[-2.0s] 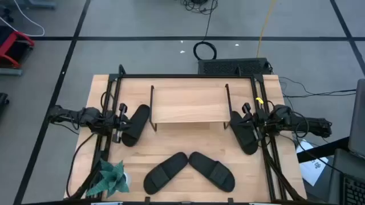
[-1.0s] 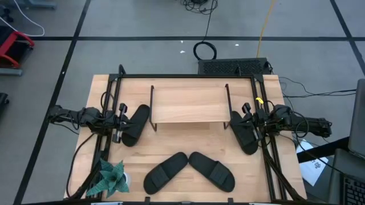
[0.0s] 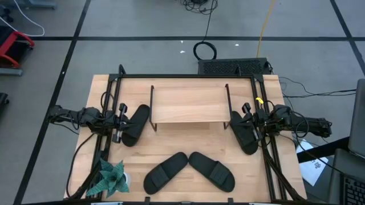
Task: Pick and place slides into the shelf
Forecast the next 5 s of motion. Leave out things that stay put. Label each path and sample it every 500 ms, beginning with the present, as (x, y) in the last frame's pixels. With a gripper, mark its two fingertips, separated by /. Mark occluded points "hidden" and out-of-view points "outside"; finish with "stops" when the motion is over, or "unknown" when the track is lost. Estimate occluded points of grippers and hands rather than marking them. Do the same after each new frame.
robot's left gripper: (138, 124)/(138, 125) (138, 124)/(138, 125) (138, 124)/(138, 125) (138, 124)/(138, 125) (138, 124)/(138, 125) (136, 122)/(136, 123) (136, 112)/(136, 113) (136, 110)/(136, 110) (137, 110)/(138, 111) stops
robot's right gripper: (234, 124)/(234, 124) (234, 124)/(234, 124) (235, 124)/(235, 124) (235, 124)/(235, 124) (235, 124)/(235, 124) (235, 124)/(235, 124) (235, 124)/(235, 124) (238, 118)/(238, 116) (234, 127)/(233, 123) (237, 143)/(237, 141) (243, 157)/(243, 157)

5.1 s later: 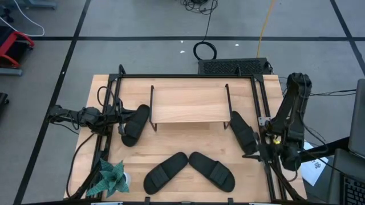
robot's right gripper: (243, 157)/(243, 157) (242, 154)/(242, 153) (242, 134)/(242, 133) (252, 124)/(252, 123) (247, 120)/(248, 118) (248, 116)/(248, 115) (247, 124)/(247, 122) (250, 130)/(249, 124) (246, 132)/(245, 126) stops

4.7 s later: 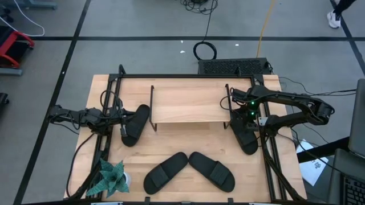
robot's right gripper: (247, 133)/(245, 127) (248, 135)/(246, 129) (248, 135)/(247, 130) (250, 134)/(249, 128) (240, 120)/(239, 114) (243, 123)/(242, 118) (232, 130)/(229, 126) (234, 143)/(231, 139) (230, 156)/(229, 151) (232, 162)/(232, 161) (242, 175)/(241, 175)

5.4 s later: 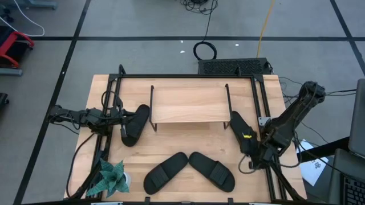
black slide sandal: (244, 133) (244, 133) (244, 133) (244, 133) (244, 133) (244, 133) (244, 134) (245, 139) stops
robot's right gripper: (242, 153)/(242, 153) (249, 142)/(249, 141) (251, 147)/(251, 138) (248, 143)/(248, 132) (246, 138)/(246, 127) (246, 139)/(245, 129) (245, 138)/(244, 128) (246, 142)/(245, 136) (247, 143)/(247, 143) (249, 146)/(249, 146) (250, 150)/(250, 150)

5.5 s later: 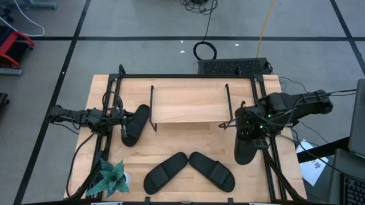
black slide sandal: (246, 140) (236, 129) (225, 118) (219, 111) (219, 109) (218, 106) stops
robot's right gripper: (248, 143)/(248, 143) (234, 130)/(234, 130) (224, 118)/(224, 118) (219, 115)/(219, 115) (219, 110)/(219, 110) (216, 105)/(215, 102) (218, 105)/(217, 99) (226, 108)/(225, 104) (215, 116)/(215, 113) (213, 109)/(214, 107) (211, 119)/(214, 110)

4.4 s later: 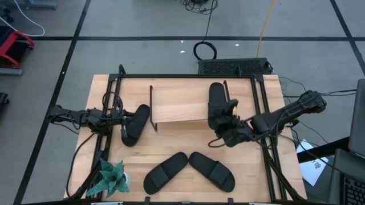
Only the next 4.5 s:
robot's right gripper: (213, 110)/(214, 107) (211, 118)/(213, 111) (213, 118)/(217, 109) (213, 118)/(216, 110) (213, 114)/(216, 107) (213, 110)/(213, 109) (211, 104)/(211, 104) (211, 107)/(211, 107) (209, 114)/(209, 110) (209, 114)/(211, 108)

